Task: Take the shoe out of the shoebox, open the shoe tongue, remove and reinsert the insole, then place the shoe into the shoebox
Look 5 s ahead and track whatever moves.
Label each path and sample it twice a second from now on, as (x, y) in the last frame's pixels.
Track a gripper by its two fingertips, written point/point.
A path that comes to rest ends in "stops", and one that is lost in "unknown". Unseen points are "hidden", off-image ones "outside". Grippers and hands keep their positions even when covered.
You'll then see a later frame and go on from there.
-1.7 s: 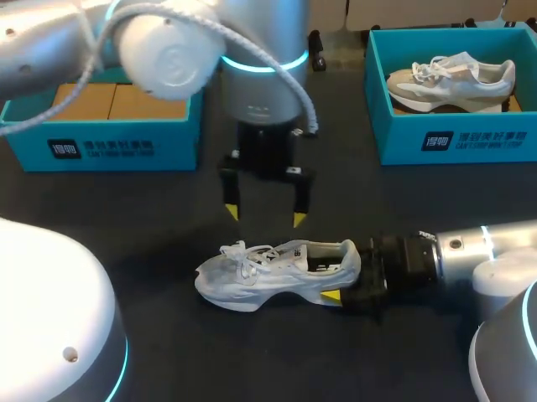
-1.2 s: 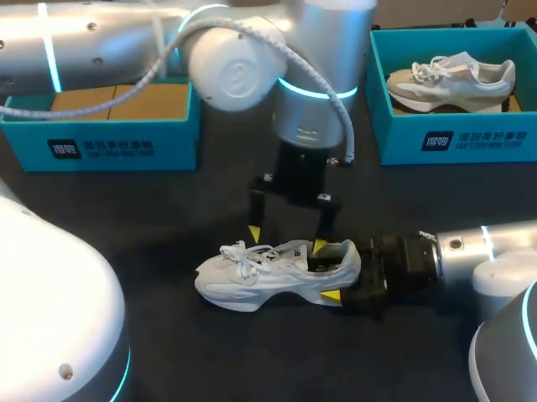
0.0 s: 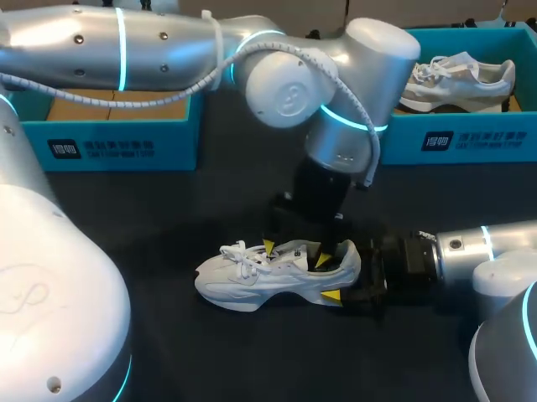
robot's left gripper: (271, 253)/(313, 262) (268, 257)/(305, 266) (277, 259)/(300, 265) (280, 254)/(297, 258) (283, 257)/(296, 261) (291, 254)/(293, 254) (277, 247)/(279, 248) (251, 246)/(253, 246) (230, 255)/(233, 255) (214, 265)/(217, 265) (208, 251)/(229, 247)

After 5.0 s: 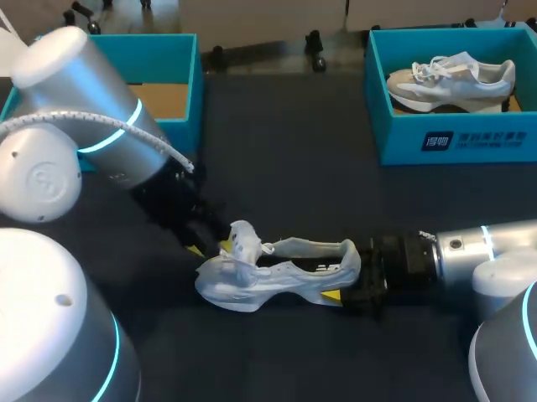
robot's left gripper: (208, 251)/(229, 247) (216, 228)/(252, 230) (261, 208)/(265, 210) (279, 204)/(280, 204) (287, 213)/(287, 214) (290, 225)/(289, 226) (302, 231)/(302, 231) (309, 244)/(309, 245) (314, 246)/(314, 247) (312, 262)/(312, 262) (306, 265)/(306, 265)

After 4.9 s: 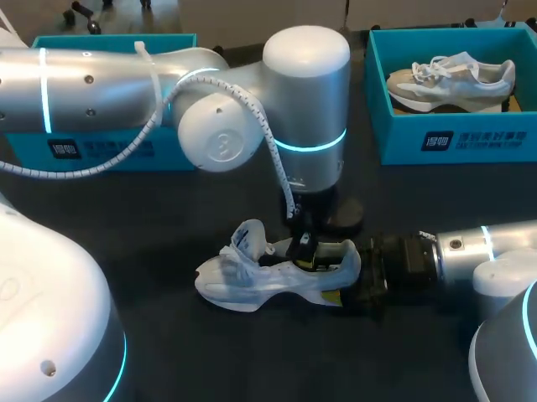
robot's left gripper: (307, 264)/(307, 265) (302, 277)/(302, 277) (300, 278)/(300, 279) (304, 269)/(304, 269) (314, 262)/(314, 262) (314, 267)/(313, 268) (296, 280)/(296, 280) (288, 283)/(288, 284) (289, 282)/(288, 289) (291, 278)/(290, 288) (293, 274)/(293, 277)

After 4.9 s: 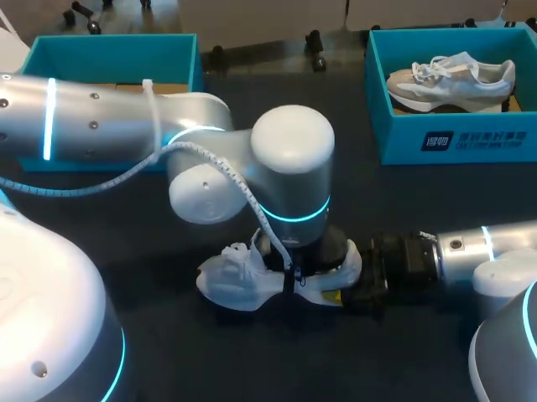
black insole: (292, 271) (292, 269) (293, 267) (294, 262) (295, 259) (295, 259) (295, 259) (295, 259) (296, 258) stops
robot's left gripper: (292, 276)/(292, 281) (297, 271)/(297, 272) (294, 267)/(294, 268) (292, 262)/(292, 263) (290, 254)/(290, 254) (285, 255)/(285, 256) (291, 249)/(289, 261) (294, 250)/(293, 264) (299, 256)/(299, 257) (289, 247)/(289, 248) (291, 244)/(290, 257)

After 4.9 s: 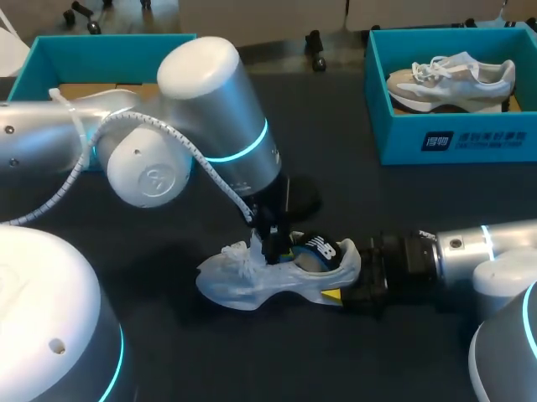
robot's left gripper: (288, 247)/(288, 254) (295, 241)/(294, 257) (296, 242)/(294, 258) (300, 246)/(296, 264) (311, 253)/(305, 271) (311, 256)/(302, 274) (312, 256)/(307, 269) (317, 265)/(317, 266) (321, 258)/(313, 273) (324, 252)/(312, 271) (324, 250)/(311, 268)

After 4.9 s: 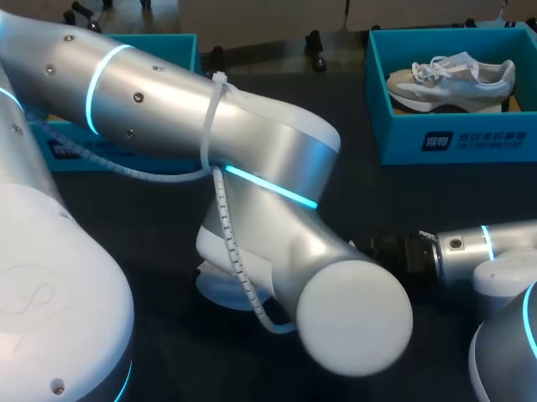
robot's left gripper: (323, 250)/(310, 268) (325, 248)/(313, 265) (322, 256)/(321, 257) (323, 252)/(322, 254) (319, 248)/(319, 249) (320, 238)/(312, 258) (321, 238)/(314, 254) (322, 245)/(322, 248) (316, 239)/(316, 242) (320, 236)/(320, 238) (320, 237)/(321, 239)

